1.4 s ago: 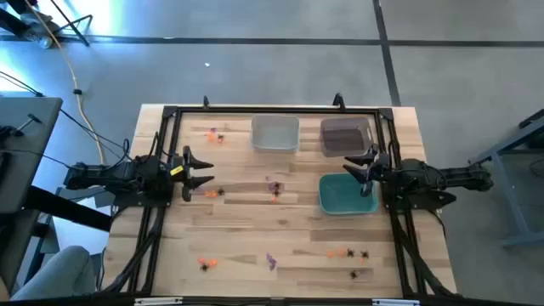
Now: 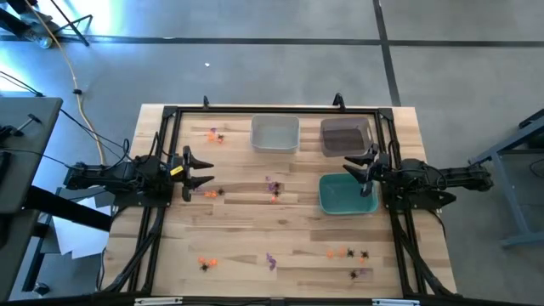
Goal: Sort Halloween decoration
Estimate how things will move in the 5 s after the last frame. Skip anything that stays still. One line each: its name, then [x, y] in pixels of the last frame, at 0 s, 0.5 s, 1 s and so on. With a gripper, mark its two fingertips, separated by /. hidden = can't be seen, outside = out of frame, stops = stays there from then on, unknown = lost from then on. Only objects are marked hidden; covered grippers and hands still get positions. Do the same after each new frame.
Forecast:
robot's right gripper: [343, 166]/[344, 159] [343, 166]/[344, 159] [343, 166]/[344, 159] [343, 166]/[344, 159] [343, 165]/[345, 157] [343, 165]/[345, 158] [344, 163]/[345, 157] [346, 156]/[348, 150] [348, 156]/[349, 151] [342, 183]/[345, 177] [358, 213]/[363, 208]

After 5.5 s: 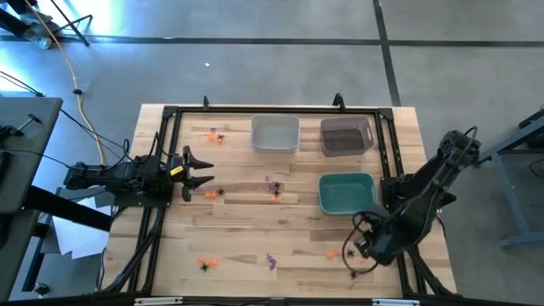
black toy spider: [350, 252] hidden hidden hidden hidden hidden hidden hidden hidden hidden [343, 139]
robot's right gripper: [369, 241]/[376, 236] [365, 254]/[371, 249] [353, 258]/[358, 252] [350, 258]/[355, 252] [349, 257]/[354, 252] [352, 253]/[352, 253] [354, 249]/[354, 249] [357, 237]/[357, 237] [346, 190]/[346, 190] [363, 144]/[363, 144] [354, 132]/[354, 132]

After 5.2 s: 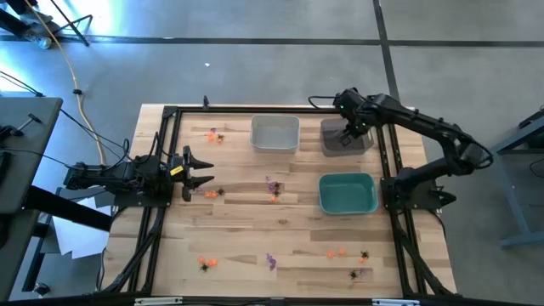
black toy spider: [343, 139] [333, 142] hidden hidden [337, 145] stops
robot's right gripper: [352, 132]/[352, 132] [344, 138]/[344, 138] [340, 145]/[341, 144] [341, 145]/[346, 141] [351, 162]/[355, 159] [346, 223]/[349, 222] [357, 263]/[359, 262] [364, 280]/[367, 279] [360, 280]/[362, 278] [351, 281]/[359, 276] [350, 278]/[358, 274]

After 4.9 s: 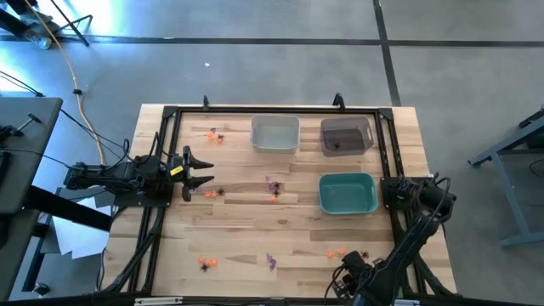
black toy spider: hidden hidden hidden hidden hidden hidden hidden [330, 128] hidden hidden [344, 137]
robot's right gripper: [350, 279]/[358, 276] [350, 277]/[357, 273] [350, 276]/[353, 274] [352, 277]/[352, 277] [349, 256]/[349, 256] [360, 191]/[360, 191] [358, 140]/[358, 140] [344, 129]/[346, 127] [345, 135]/[351, 132] [346, 183]/[351, 180] [352, 242]/[359, 240]

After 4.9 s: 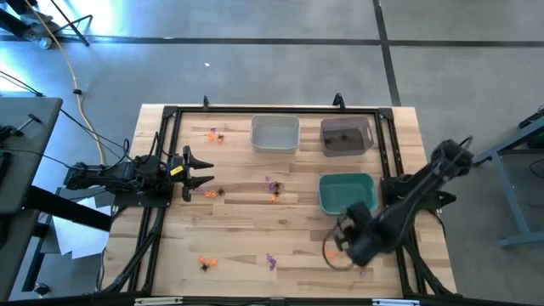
robot's right gripper: [349, 235]/[356, 233] [361, 258]/[368, 257] [367, 253]/[374, 252] [365, 253]/[372, 252] [360, 252]/[367, 252] [360, 252]/[361, 252] [356, 244]/[356, 244] [355, 186]/[355, 186] [339, 142]/[340, 142] [336, 136]/[336, 136] [337, 143]/[342, 139]

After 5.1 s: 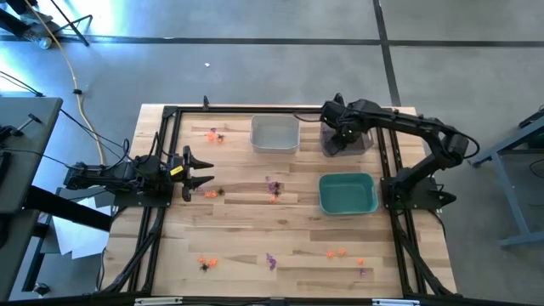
robot's right gripper: [340, 146]/[345, 142] [346, 175]/[350, 173] [340, 237]/[344, 236] [343, 251]/[347, 249] [340, 255]/[345, 251] [339, 253]/[346, 249] [342, 251]/[342, 251] [341, 243]/[341, 243] [352, 204]/[352, 204] [356, 186]/[356, 186] [349, 189]/[349, 188]

